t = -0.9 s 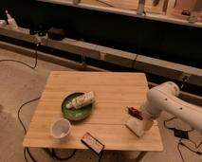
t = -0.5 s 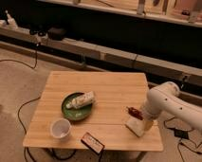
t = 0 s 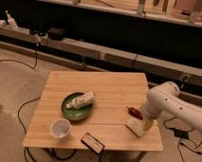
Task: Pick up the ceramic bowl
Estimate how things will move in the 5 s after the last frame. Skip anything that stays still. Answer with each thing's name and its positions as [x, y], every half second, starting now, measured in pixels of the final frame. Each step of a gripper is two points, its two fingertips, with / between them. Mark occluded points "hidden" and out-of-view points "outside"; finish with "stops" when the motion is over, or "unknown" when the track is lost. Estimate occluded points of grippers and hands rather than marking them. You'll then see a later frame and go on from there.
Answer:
white plastic bottle: [81, 101] [81, 101] [81, 101] [81, 101] [81, 101] [81, 101] [81, 101] [80, 100] [79, 97] [78, 96] [79, 95]
robot's right gripper: [145, 130]/[141, 111] [145, 130]/[141, 111] [145, 130]/[141, 111] [143, 128]/[138, 109] [127, 114]/[118, 98] [113, 111]/[102, 96] [112, 111]/[100, 97] [104, 111]/[91, 99] [97, 110]/[83, 101] [94, 111]/[83, 104] [89, 108]/[87, 107]

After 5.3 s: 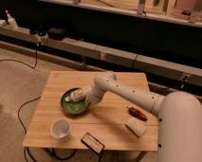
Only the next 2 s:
green ceramic bowl: [75, 101] [79, 96] [83, 91] [85, 87] [87, 84]
white plastic bottle: [80, 94] [84, 89] [88, 84] [92, 81] [95, 78]
robot's right gripper: [89, 107]/[88, 106] [93, 101]/[92, 101] [97, 98]/[95, 97] [100, 97]/[98, 96] [103, 94]/[102, 92]

